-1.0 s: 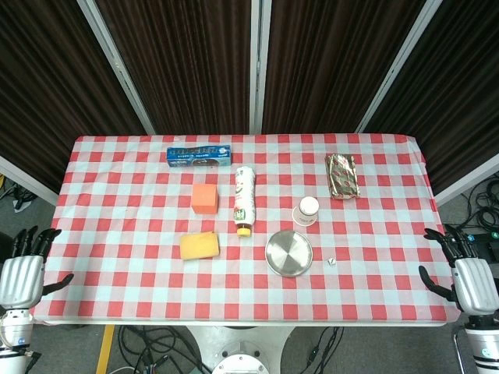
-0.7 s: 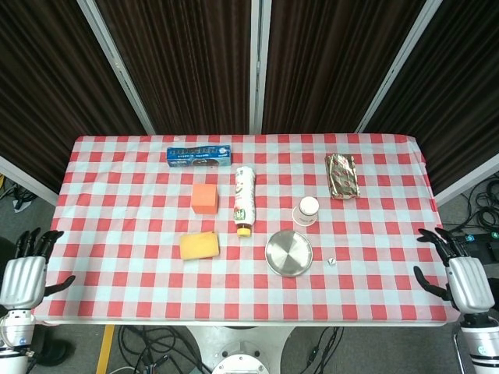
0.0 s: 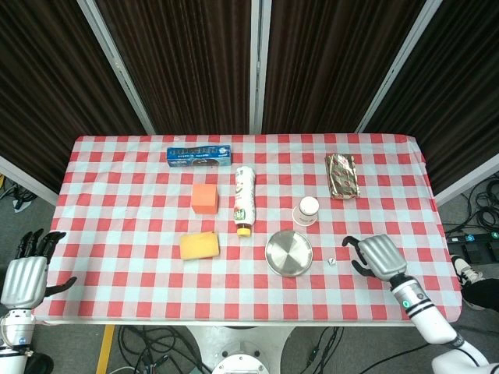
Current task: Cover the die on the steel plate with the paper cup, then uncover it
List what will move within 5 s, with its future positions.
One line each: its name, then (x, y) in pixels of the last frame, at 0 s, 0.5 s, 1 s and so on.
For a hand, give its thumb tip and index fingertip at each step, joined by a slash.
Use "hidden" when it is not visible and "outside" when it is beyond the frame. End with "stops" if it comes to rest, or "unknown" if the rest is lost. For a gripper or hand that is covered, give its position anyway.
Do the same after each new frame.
small white die: (331, 261) (331, 261) (331, 261) (298, 252) (285, 251) (285, 251) (285, 251) (285, 251) (285, 251) hidden hidden
white paper cup: (306, 211) (306, 211) (306, 211) (306, 211) (306, 211) (306, 211) (305, 211) (303, 215) (294, 239) (289, 250) (286, 247)
right robot hand: (352, 262)/(343, 245) (337, 263)/(329, 251) (333, 264)/(328, 258) (300, 256)/(296, 249) (294, 252)/(274, 213) (311, 228)/(310, 201) (310, 220)/(311, 191) (304, 220)/(299, 200) (297, 246)/(288, 226) (291, 258)/(281, 239) (288, 255)/(278, 236)

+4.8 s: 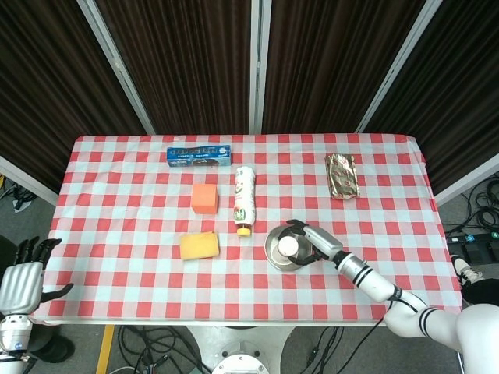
white paper cup: (286, 249) (285, 243) (284, 242) (284, 249) (286, 246) (286, 248) (286, 250) (289, 238) (288, 239) (289, 239) (297, 215)
right robot hand: (288, 257)/(278, 238) (288, 251)/(278, 232) (287, 250)/(278, 231) (288, 257)/(276, 238) (288, 253)/(278, 235) (290, 255)/(279, 237) (291, 257)/(279, 239) (293, 244)/(284, 226) (292, 246)/(282, 228) (292, 247)/(282, 228) (300, 223)/(294, 203)

